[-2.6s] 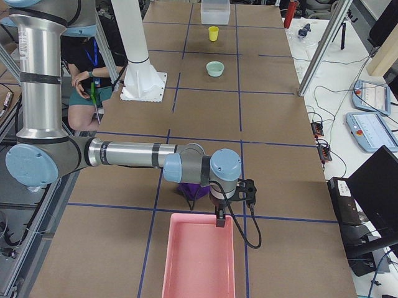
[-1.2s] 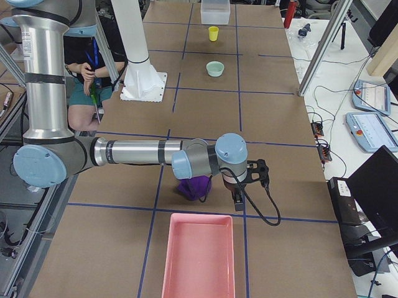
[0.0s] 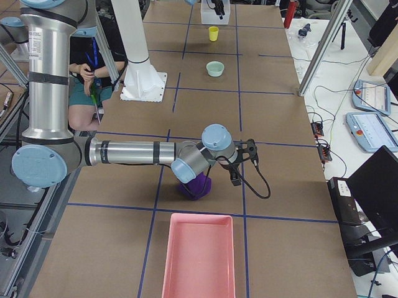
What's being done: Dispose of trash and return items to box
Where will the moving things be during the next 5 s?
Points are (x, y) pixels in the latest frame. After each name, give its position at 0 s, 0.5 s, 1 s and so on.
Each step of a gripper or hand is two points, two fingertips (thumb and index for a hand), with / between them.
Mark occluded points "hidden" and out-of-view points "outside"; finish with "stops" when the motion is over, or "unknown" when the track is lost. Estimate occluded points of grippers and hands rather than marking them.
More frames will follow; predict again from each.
yellow cup: (213, 34) (213, 34) (214, 33) (216, 24) (218, 16) (219, 10) (219, 4) stops
robot's left gripper: (224, 16)/(221, 20) (218, 25)/(217, 28) (215, 31)/(213, 33) (214, 31)/(214, 31) (221, 12)/(221, 12) outside outside outside/(219, 0) outside outside outside
robot's right gripper: (235, 161)/(239, 181) (233, 162)/(237, 182) (231, 165)/(235, 185) (229, 166)/(233, 187) (229, 166)/(232, 186) (228, 166)/(232, 186) (227, 165)/(231, 185) (227, 164)/(231, 183) (225, 145)/(228, 163) (207, 157)/(208, 172) (191, 172)/(193, 186)

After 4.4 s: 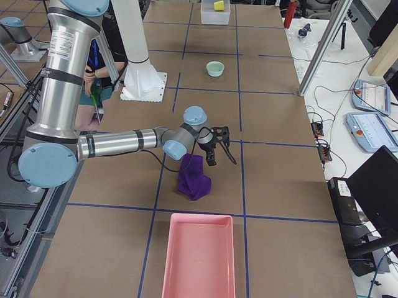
purple cloth: (193, 178) (193, 178) (193, 178) (193, 174) (198, 185) (202, 196) (204, 213) (203, 235) (203, 250) stops
robot's left gripper: outside outside outside outside outside outside outside outside (237, 3)/(233, 8) (226, 36)/(226, 40) (214, 56)/(215, 61)
robot's right gripper: (213, 150)/(214, 165) (193, 169)/(195, 184) (189, 177)/(191, 191) (190, 171)/(190, 173) (198, 146)/(198, 148) (213, 164)/(214, 166) (203, 223)/(204, 225) (219, 214)/(223, 233) (232, 187)/(236, 211) (229, 188)/(233, 211) (223, 192)/(227, 215)

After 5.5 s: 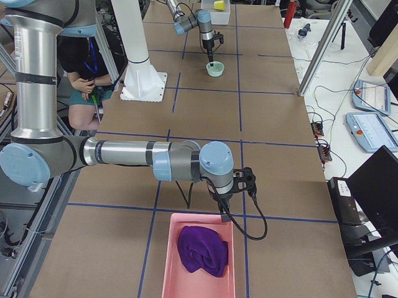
pale green bowl: (215, 69) (214, 68) (220, 51) (229, 25) (237, 3) hidden hidden hidden (220, 9) stops
hand on the left: (93, 83)/(94, 88) (94, 104)/(95, 109) (94, 111)/(95, 117) (92, 111)/(93, 117) (91, 111)/(91, 117) (91, 111)/(91, 115) (91, 111)/(91, 116) (92, 111)/(91, 116) (91, 112)/(90, 117) (91, 113)/(88, 118) (95, 113)/(92, 120)
hand on the right: (83, 94)/(86, 100) (89, 102)/(92, 109) (92, 107)/(95, 114) (93, 111)/(96, 118) (94, 114)/(97, 121) stops
robot's left gripper: (211, 63)/(211, 68) (212, 65)/(212, 66) (223, 47)/(223, 47) (238, 17)/(238, 17) outside outside outside outside/(219, 0) outside outside outside/(217, 4)
robot's right gripper: (222, 193)/(226, 216) (221, 193)/(225, 217) (220, 194)/(224, 218) (218, 196)/(222, 220) (216, 197)/(220, 221) (214, 199)/(218, 222) (213, 199)/(217, 223) (213, 199)/(218, 223) (214, 198)/(218, 221) (217, 189)/(220, 212) (211, 192)/(213, 215)

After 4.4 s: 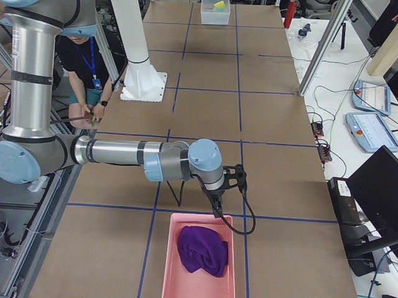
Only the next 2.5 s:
hand on the left: (90, 112)/(88, 118) (94, 113)/(91, 120) stops
robot's left gripper: outside outside/(220, 3) outside/(214, 4) stops
robot's right gripper: (217, 191)/(220, 214) (214, 190)/(217, 213) (202, 197)/(203, 219) (198, 199)/(199, 222) stops

